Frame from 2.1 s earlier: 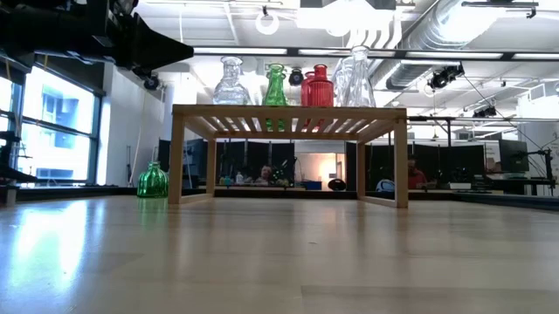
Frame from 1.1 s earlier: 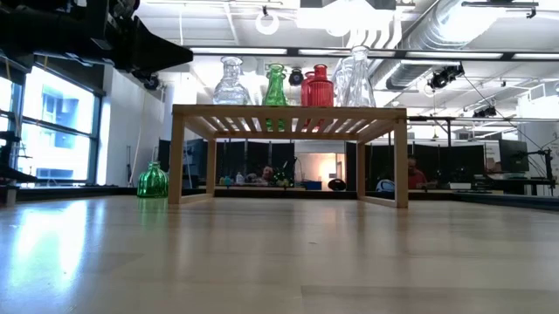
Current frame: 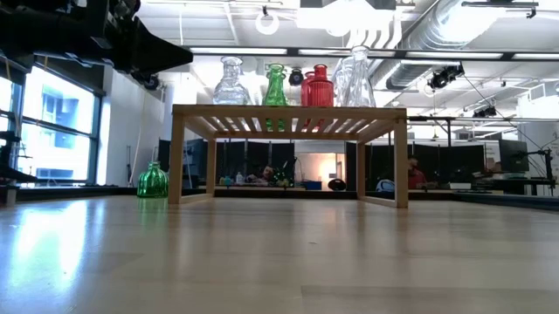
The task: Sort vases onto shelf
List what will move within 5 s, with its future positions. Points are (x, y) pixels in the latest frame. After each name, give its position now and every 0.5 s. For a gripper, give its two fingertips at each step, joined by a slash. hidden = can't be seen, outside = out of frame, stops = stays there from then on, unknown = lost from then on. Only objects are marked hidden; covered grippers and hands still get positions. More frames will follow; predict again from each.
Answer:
red bulbous glass vase: hidden (536, 87) (415, 131) (388, 148) (378, 160) (369, 172) (376, 173) stops
robot's left gripper: (193, 56)/(193, 56) (193, 56)/(193, 56) (193, 56)/(193, 56) (193, 56)/(193, 56) (192, 54)/(192, 54) (192, 55)/(192, 55) (192, 55)/(192, 55) (192, 56)/(192, 56) (192, 58)/(192, 58) (189, 53)/(189, 53) (178, 38)/(178, 38)
robot's right gripper: outside outside (414, 89)/(414, 89) (398, 124)/(398, 124) (389, 130)/(389, 130) (372, 132)/(372, 133) (356, 115)/(357, 123) (351, 66)/(351, 72) outside (469, 4)/(469, 4) (473, 71)/(473, 71)

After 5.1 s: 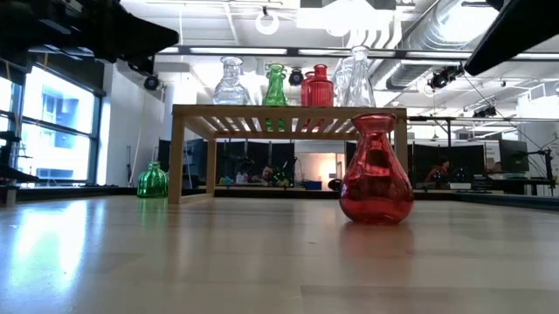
red bulbous glass vase: (376, 173) (376, 173) (376, 173) (376, 173) (376, 173) (369, 173) (331, 118) (299, 70) (296, 56) (317, 72) (320, 82)
robot's right gripper: (473, 70)/(473, 70) (458, 51)/(458, 51) (416, 68)/(418, 81) (391, 98)/(408, 110) (382, 136)/(403, 137) (346, 130)/(375, 129) (340, 123)/(356, 122) (273, 21)/(290, 21) (290, 43)/(302, 41) (310, 55)/(323, 53) (315, 69)/(328, 66)

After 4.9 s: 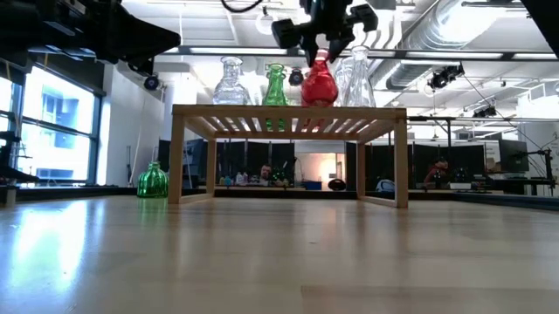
robot's left gripper: (179, 38)/(179, 38) (179, 38)/(179, 38) (179, 38)/(179, 38) (179, 38)/(179, 38) (180, 36)/(180, 36) (188, 61)/(188, 61) (172, 103)/(172, 103) (158, 134)/(162, 135) (147, 157)/(162, 161) (157, 165)/(169, 168) (156, 166)/(162, 168)
robot's right gripper: (314, 65)/(327, 62) (316, 70)/(329, 67) (312, 71)/(332, 66) (309, 59)/(329, 54) (296, 1)/outside (359, 41)/(360, 41) outside (380, 5)/(380, 5) (378, 4)/(378, 4) stops

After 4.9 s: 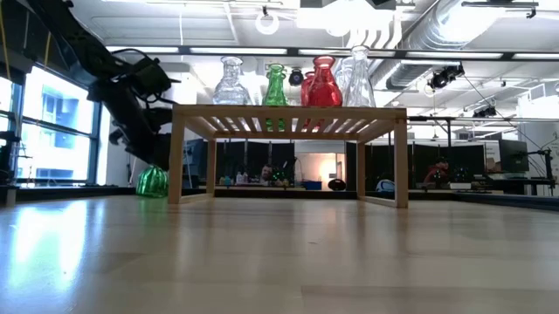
squat green ribbed vase: (154, 181) (133, 172) (144, 125) (159, 80) (202, 55) (253, 62) (272, 87) (276, 92) stops
robot's left gripper: (157, 166)/(164, 168) (142, 157)/(147, 159) (151, 116)/(157, 116) (163, 64)/(167, 61) (204, 34)/(207, 30) (265, 41)/(270, 38) (275, 79)/(281, 77) (280, 84)/(287, 82) (278, 79)/(289, 75) (277, 45)/(286, 39) (260, 22)/(261, 20)
robot's right gripper: (377, 2)/(377, 2) (377, 3)/(377, 3) outside outside outside outside outside outside outside outside outside

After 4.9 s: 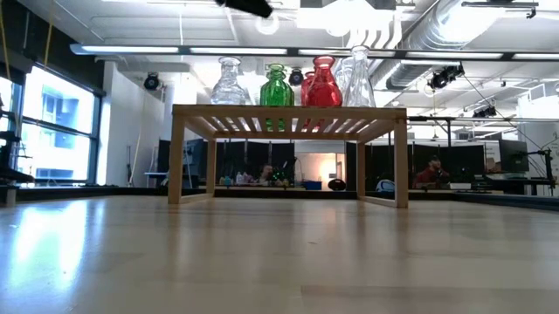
robot's left gripper: (269, 17)/(272, 15) (220, 3)/(219, 2) (186, 7)/(185, 6) stops

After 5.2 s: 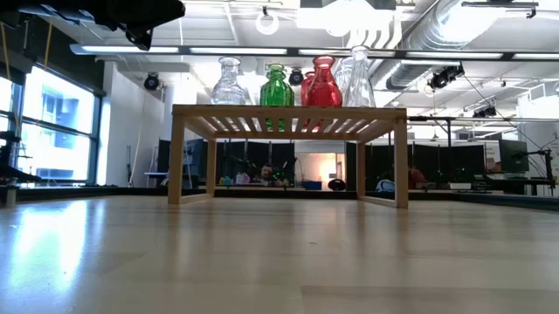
clear faceted glass vase: hidden hidden (500, 164) (474, 165) (460, 165) (455, 166) stops
robot's left gripper: (184, 9)/(183, 7) (184, 8)/(183, 6) (189, 12)/(187, 10) (229, 28)/(227, 26) (287, 76)/(286, 75) (299, 83)/(298, 81) (299, 89)/(297, 82) (319, 112)/(322, 97) (337, 104)/(344, 87) (338, 105)/(345, 89) (367, 125)/(383, 115)
robot's right gripper: outside outside (545, 72)/(545, 72) (492, 124)/(492, 124) (417, 116)/(417, 116) (362, 99)/(362, 99) (367, 98)/(367, 98) (371, 94)/(371, 94) (390, 10)/(390, 10) outside (480, 143)/(480, 143)

